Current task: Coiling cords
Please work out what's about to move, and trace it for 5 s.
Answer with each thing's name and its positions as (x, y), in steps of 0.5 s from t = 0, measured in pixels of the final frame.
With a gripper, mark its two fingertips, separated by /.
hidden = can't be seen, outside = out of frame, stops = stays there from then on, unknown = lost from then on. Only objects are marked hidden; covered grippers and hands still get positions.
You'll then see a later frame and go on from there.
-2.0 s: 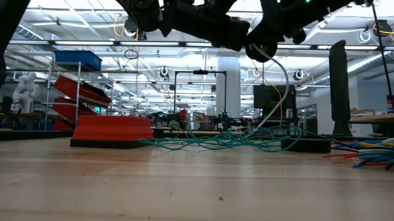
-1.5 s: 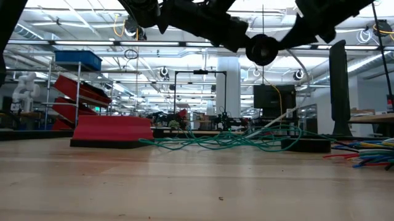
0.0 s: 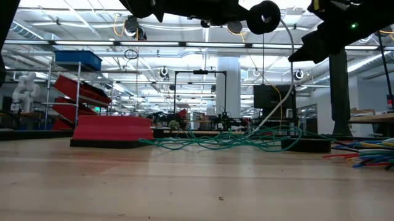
black spool: (264, 17) (265, 13) (267, 10) (265, 9) (263, 16) (263, 29) (263, 33) (263, 35) (264, 27) (264, 45) (267, 55)
white cord: (279, 76) (280, 73) (280, 71) (273, 70) (261, 73) (251, 77) (258, 78) (265, 79) (270, 75) (263, 67) (287, 79)
robot's left gripper: (251, 16)/(251, 16) (252, 12)/(252, 12) (254, 9)/(254, 9) (254, 5)/(254, 5) (251, 24)/(251, 24) (253, 35)/(253, 35) (254, 37)/(254, 37) (252, 34)/(252, 34) (253, 27)/(253, 27) (254, 43)/(254, 43) (256, 50)/(256, 50)
robot's right gripper: (291, 59)/(293, 58) (294, 66)/(297, 65) (291, 64)/(294, 63) (285, 66)/(285, 66) (251, 63)/(251, 63) (247, 57)/(247, 57) (251, 54)/(251, 54) (267, 60)/(267, 60) (286, 71)/(286, 71) (268, 46)/(268, 46) (295, 53)/(295, 53)

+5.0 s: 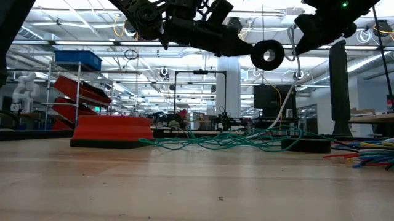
black spool: (267, 55) (267, 35) (265, 32) (261, 45) (262, 41) (259, 46) (258, 59) (259, 65) (262, 53) (263, 33) (263, 13)
white cord: (287, 79) (276, 72) (266, 66) (262, 69) (260, 69) (260, 71) (260, 76) (266, 81) (274, 78) (273, 68) (272, 58)
robot's left gripper: (256, 50)/(256, 50) (254, 35)/(254, 35) (253, 33)/(253, 33) (249, 42)/(249, 42) (251, 35)/(251, 35) (249, 47)/(249, 47) (247, 59)/(247, 59) (249, 63)/(249, 63) (251, 52)/(251, 52) (254, 32)/(254, 32) (254, 7)/(254, 7)
robot's right gripper: (295, 53)/(295, 53) (283, 54)/(283, 54) (273, 45)/(273, 45) (272, 41)/(272, 41) (269, 39)/(269, 39) (270, 38)/(270, 38) (269, 43)/(269, 43) (278, 55)/(278, 55) (287, 61)/(287, 61) (288, 53)/(288, 53) (292, 50)/(294, 49)

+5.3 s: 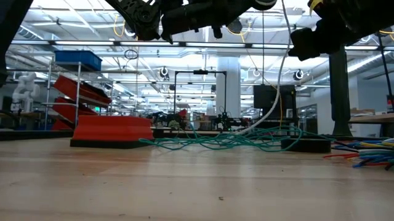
black spool: (263, 1) (264, 3) (267, 8) (267, 8) (267, 8) (268, 13) (267, 16) (268, 17) (269, 16) (271, 18) (272, 21)
white cord: (272, 52) (271, 45) (268, 39) (271, 46) (275, 53) (279, 61) (280, 64) (279, 61) (278, 54) (278, 59) (278, 67)
robot's left gripper: (253, 2)/(253, 2) (253, 2)/(253, 2) (254, 16)/(254, 16) (254, 18)/(254, 18) (254, 12)/(254, 12) (255, 20)/(255, 20) (254, 24)/(254, 24) (257, 20)/(257, 20) (256, 22)/(256, 22) (259, 20)/(259, 20) (258, 25)/(258, 25)
robot's right gripper: (291, 53)/(293, 53) (286, 54)/(287, 53) (276, 54)/(275, 51) (297, 68)/(296, 65) (291, 65)/(292, 64) (271, 67)/(268, 62) (301, 94)/(285, 83) (290, 100)/(278, 92) (259, 77)/(259, 77) (238, 7)/(238, 7) (275, 60)/(267, 52)

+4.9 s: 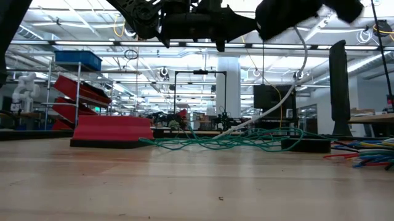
black spool: (272, 20) (272, 23) (277, 10) (272, 7) (267, 4) (262, 1) (256, 0) (251, 0) (249, 0) hidden hidden
white cord: (278, 66) (277, 69) (278, 61) (273, 57) (268, 53) (263, 49) hidden hidden (191, 7) (182, 6) (211, 18)
robot's left gripper: (258, 25)/(258, 25) (259, 28)/(259, 28) (262, 16)/(262, 16) outside (241, 2)/(241, 2) outside outside (236, 6)/(236, 6) outside outside outside
robot's right gripper: (268, 42)/(264, 39) (281, 81)/(269, 66) outside (278, 24)/(269, 14) (277, 67)/(266, 59) (279, 80)/(268, 74) (280, 95)/(279, 94) (257, 29)/(257, 29) outside outside (242, 26)/(242, 26)

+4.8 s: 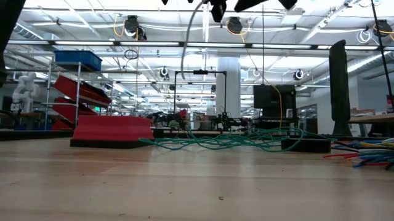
black spool: hidden (256, 0) (259, 2) (254, 8) (249, 14) (255, 12) (257, 19) (257, 25) (257, 29) (275, 2) (292, 15)
white cord: (199, 12) (227, 26) (241, 29) (245, 33) (249, 37) (247, 34) (241, 33) (238, 32) (238, 29) (251, 34) (264, 38)
robot's left gripper: outside outside (250, 2)/(250, 2) (242, 16)/(242, 16) (238, 20)/(238, 20) (245, 13)/(245, 13) (246, 23)/(246, 23) (249, 24)/(249, 24) (247, 28)/(247, 28) (260, 2)/(260, 2) (271, 14)/(271, 14)
robot's right gripper: (237, 12)/(237, 12) (246, 31)/(246, 31) (261, 37)/(261, 37) (272, 40)/(272, 40) (282, 46)/(282, 46) (266, 45)/(266, 45) (257, 37)/(257, 37) (246, 40)/(246, 40) (251, 33)/(251, 33) (257, 46)/(257, 46) (256, 49)/(256, 49)

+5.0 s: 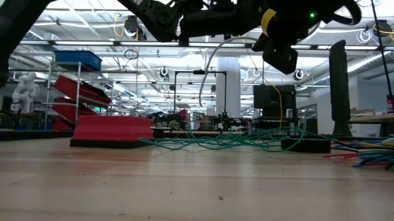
black spool: (292, 15) (295, 15) (297, 21) (300, 14) (298, 16) (297, 18) (294, 6) (292, 3) (296, 1) (301, 0) hidden
white cord: (264, 38) (263, 34) (262, 36) (254, 27) (245, 21) (241, 17) (260, 6) (289, 4) (295, 2) (300, 0) hidden
robot's left gripper: (271, 14)/(271, 14) (274, 13)/(274, 13) (281, 18)/(281, 18) (285, 14)/(285, 14) (283, 18)/(283, 18) (281, 23)/(281, 23) (281, 10)/(281, 10) (279, 9)/(279, 9) (283, 6)/(283, 6) (286, 1)/(286, 1) outside
robot's right gripper: (256, 49)/(256, 49) (261, 44)/(261, 44) (261, 39)/(261, 39) (244, 34)/(244, 34) (231, 22)/(231, 22) (221, 11)/(221, 11) outside outside outside outside outside

